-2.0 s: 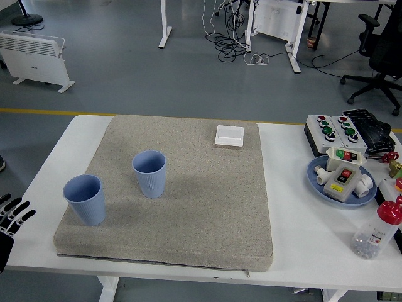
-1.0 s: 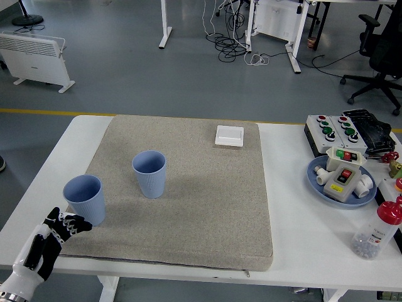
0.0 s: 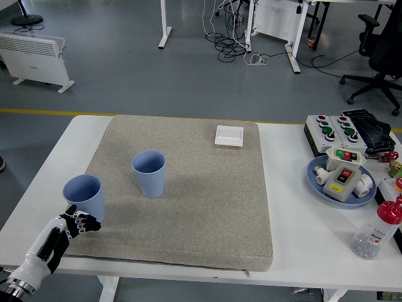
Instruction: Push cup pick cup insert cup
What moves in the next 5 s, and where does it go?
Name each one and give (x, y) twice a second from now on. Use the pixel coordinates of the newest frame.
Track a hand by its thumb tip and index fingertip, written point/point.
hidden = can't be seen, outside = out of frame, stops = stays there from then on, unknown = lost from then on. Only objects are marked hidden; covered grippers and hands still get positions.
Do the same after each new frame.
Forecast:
blue ribbed cup: (85, 200) (85, 199) (86, 195) (88, 188) (90, 181) (89, 174) (89, 171) (91, 167) (93, 165) (96, 162) (96, 161)
five-fingered robot hand: (74, 206)/(94, 219) (78, 203)/(96, 217) (80, 198)/(98, 212) (87, 191)/(102, 205) (99, 183)/(109, 196) (97, 177)/(106, 189) (89, 173)/(97, 185) (93, 171)/(100, 183) (93, 167)/(99, 179) (96, 164)/(103, 175) (100, 163)/(106, 175)

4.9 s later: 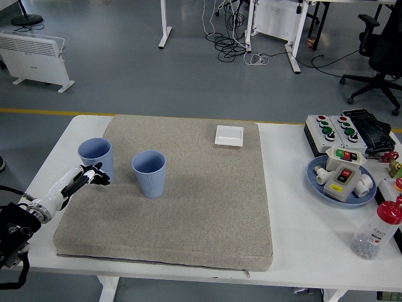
blue ribbed cup: (150, 174) (150, 174) (150, 174) (150, 174) (150, 174) (150, 174) (150, 174) (144, 140) (107, 108) (95, 119) (89, 128)
five-fingered robot hand: (100, 164)/(106, 176) (99, 159)/(104, 171) (124, 122)/(128, 126) (154, 151)/(151, 126) (170, 173)/(165, 136) (166, 183)/(169, 147) (158, 184)/(168, 157) (154, 149)/(163, 119) (118, 117)/(123, 86) (107, 126)/(110, 97) (100, 134)/(102, 107)

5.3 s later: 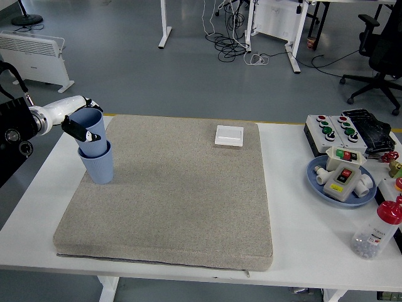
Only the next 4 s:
blue ribbed cup: (89, 132) (91, 143) (95, 155) stops
five-fingered robot hand: (100, 138)/(102, 111) (104, 140)/(100, 110) (110, 126)/(95, 90) (80, 76)/(74, 59) (20, 84)/(28, 78) (0, 142)/(10, 122) (0, 179)/(15, 152) (0, 193)/(23, 164) (0, 198)/(25, 167)

